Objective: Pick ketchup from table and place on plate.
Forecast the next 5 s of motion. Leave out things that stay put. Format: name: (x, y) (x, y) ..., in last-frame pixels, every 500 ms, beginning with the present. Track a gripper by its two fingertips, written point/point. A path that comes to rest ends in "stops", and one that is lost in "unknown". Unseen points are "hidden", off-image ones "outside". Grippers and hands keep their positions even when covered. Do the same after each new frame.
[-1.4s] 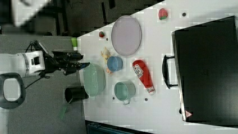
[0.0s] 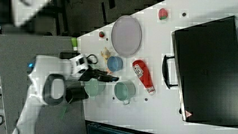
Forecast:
red ketchup bottle: (143, 76) (143, 76) (143, 76) (141, 76) (136, 76) (131, 77) (109, 73) (107, 63) (111, 52) (116, 41) (122, 39)
black robot gripper: (118, 79)/(111, 80) (130, 70)/(119, 71) (143, 72)/(132, 73) (148, 74)/(138, 75) (145, 76)/(133, 77) (140, 78)/(128, 78) (119, 74)/(105, 75) (116, 64)/(103, 65) (120, 53)/(107, 54) (124, 42)/(112, 43) (125, 38)/(114, 39)

